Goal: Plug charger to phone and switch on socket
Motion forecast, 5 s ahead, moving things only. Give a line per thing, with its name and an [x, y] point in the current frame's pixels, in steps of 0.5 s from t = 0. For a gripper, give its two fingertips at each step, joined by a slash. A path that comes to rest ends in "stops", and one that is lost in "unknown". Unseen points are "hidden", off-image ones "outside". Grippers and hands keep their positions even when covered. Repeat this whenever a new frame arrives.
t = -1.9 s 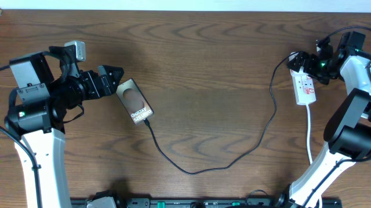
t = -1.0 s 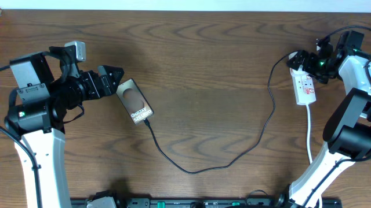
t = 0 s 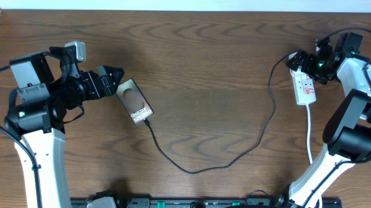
robot's right gripper: [286, 65]/[306, 75] [286, 65]/[306, 75] [287, 65]/[307, 74] [285, 67]/[305, 78] [294, 67]/[315, 78] [291, 65]/[312, 76] [288, 65]/[309, 74] stops

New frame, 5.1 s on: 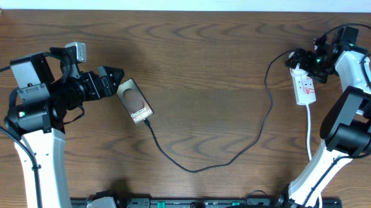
robot's left gripper: [98, 73]/[123, 70] [99, 73]/[123, 70] [99, 73]/[123, 70] [99, 73]/[123, 70] [99, 73]/[123, 70] [96, 81]/[121, 76] [85, 98]/[117, 99] [105, 106]/[137, 117] [98, 118]/[130, 121] [95, 120]/[126, 120] [95, 120]/[126, 120]
robot's right gripper: [286, 64]/[306, 75] [282, 69]/[302, 81] [295, 76]/[320, 88] [315, 70]/[346, 86] [318, 66]/[349, 83] stops

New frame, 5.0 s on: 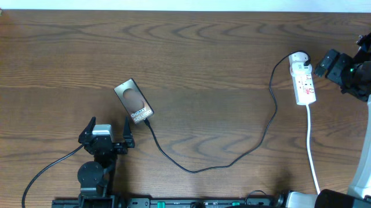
robot's right gripper: [318, 66]/[349, 84] [323, 68]/[355, 85] [291, 53]/[321, 63] [282, 104]/[310, 113] [282, 115]/[314, 122] stops

